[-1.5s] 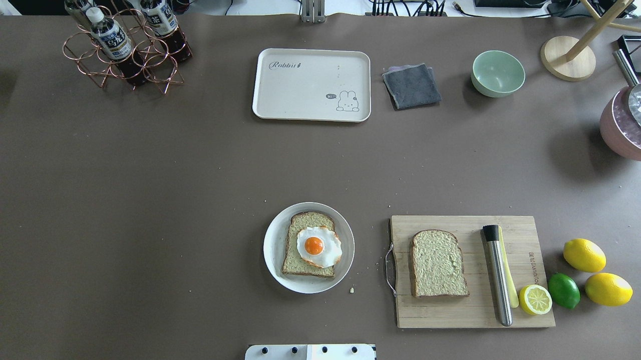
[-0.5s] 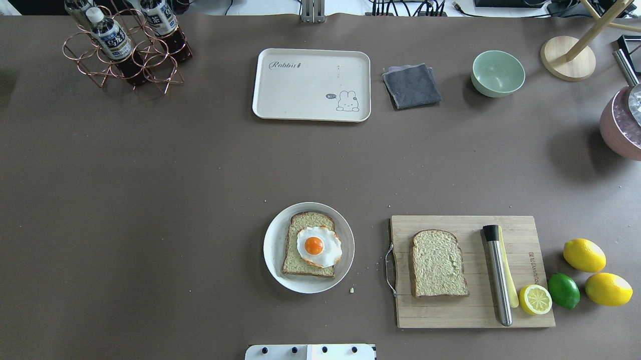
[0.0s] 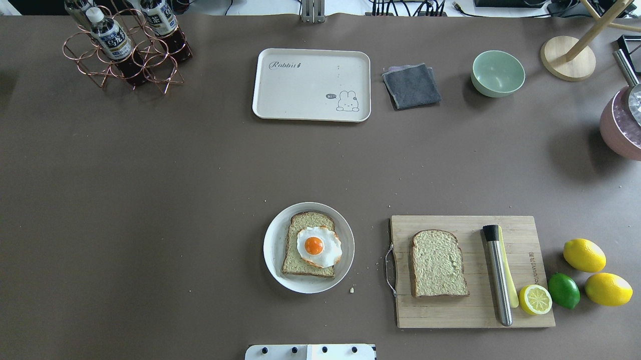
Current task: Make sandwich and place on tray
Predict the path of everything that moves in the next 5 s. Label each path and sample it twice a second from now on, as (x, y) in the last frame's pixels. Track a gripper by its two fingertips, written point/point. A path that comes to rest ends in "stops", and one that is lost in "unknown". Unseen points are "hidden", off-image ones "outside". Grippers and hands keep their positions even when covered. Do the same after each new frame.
robot's right gripper: outside outside outside outside outside (596, 188)/(629, 193) (538, 202)/(572, 208) (477, 235)/(512, 240) (461, 253)/(494, 256) (449, 261)/(477, 262) (447, 268)/(474, 269)

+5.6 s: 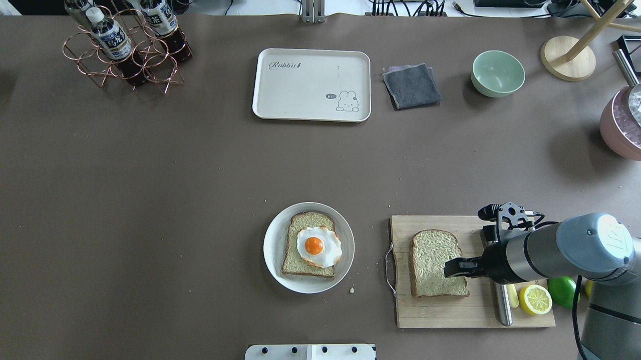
plain bread slice: (439, 264) (439, 264) (439, 264) (432, 261) (418, 252) (364, 242) (323, 246) (311, 247) stops
robot's right gripper: (446, 272)/(470, 273) (450, 274)/(465, 274) (456, 275)/(459, 275) (451, 269)/(453, 269) (411, 251)/(413, 251) (356, 252)/(358, 252) (337, 258)/(339, 258) (327, 255)/(328, 255) (329, 256)/(331, 256) (330, 257)/(331, 257) (321, 247)/(343, 249)

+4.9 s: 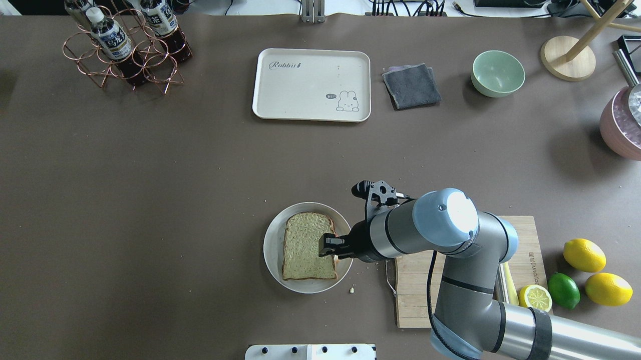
robot's left gripper: outside outside outside/(22, 186) (99, 198)/(136, 191) (181, 218)/(218, 210) (219, 234)/(256, 228) (240, 235)/(276, 229) (248, 241)/(281, 237) (254, 243)/(282, 240) (260, 246)/(282, 243) (262, 246)/(278, 245)
robot's right gripper: (322, 252)/(339, 254) (334, 218)/(368, 225) (383, 183)/(416, 193) (442, 173)/(473, 181) (480, 168)/(510, 175) (509, 171)/(539, 176) (532, 178)/(562, 181) (541, 180)/(571, 183) (543, 183)/(573, 185) stops

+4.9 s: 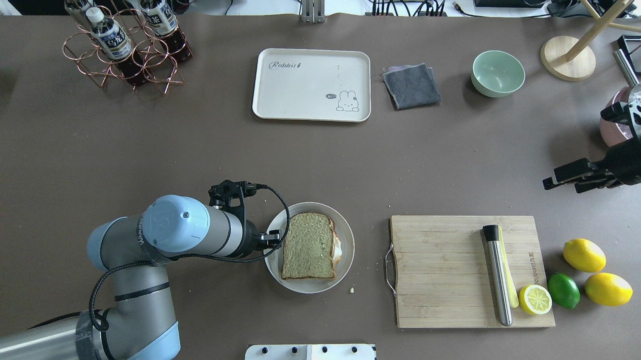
plain bread slice: (309, 247) (310, 246) (311, 242) (313, 223) (316, 203) (317, 173) (311, 90) (306, 70) (305, 69) (312, 71) (318, 74)
round white plate: (309, 248) (310, 247) (311, 243) (313, 224) (315, 205) (315, 175) (308, 93) (303, 73) (303, 72) (310, 75) (315, 78)
plain bread slice: (309, 245) (310, 244) (311, 241) (313, 222) (316, 204) (317, 174) (310, 93) (305, 74) (304, 73) (311, 75) (317, 78)
fried egg: (319, 246) (321, 245) (322, 241) (324, 222) (326, 203) (327, 187) hidden hidden hidden hidden hidden
robot's left gripper: (262, 246)/(279, 244) (262, 246)/(277, 245) (270, 246)/(271, 246) (273, 238)/(274, 237) (273, 207)/(274, 207) (274, 149)/(275, 149) (269, 94)/(270, 94) (267, 80)/(268, 80) (266, 79)/(267, 79) (276, 83)/(276, 82) (281, 88)/(282, 87)
robot's right gripper: (545, 186)/(575, 189) (548, 188)/(578, 191) (549, 189)/(579, 192) (550, 188)/(580, 192) (568, 191)/(599, 194) (594, 189)/(626, 193) (601, 186)/(632, 190) (601, 184)/(633, 188) stops

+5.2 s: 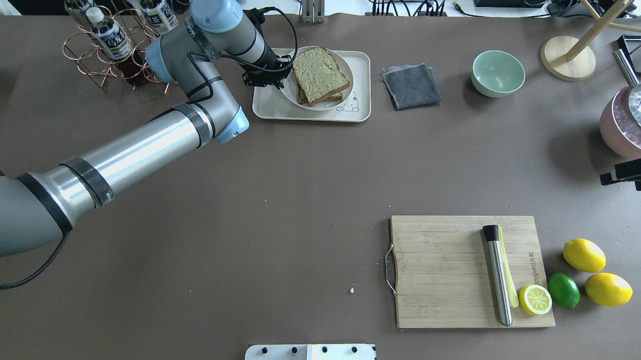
robot's left gripper: (281, 89)/(281, 88) (273, 92)/(281, 89) (258, 88)/(274, 82) (207, 88)/(225, 83) (89, 94)/(110, 94) outside outside outside outside stops
robot's right gripper: (604, 181)/(636, 186) (603, 181)/(635, 186) (601, 180)/(633, 185) (602, 177)/(634, 181) (640, 173)/outside outside outside outside outside outside outside

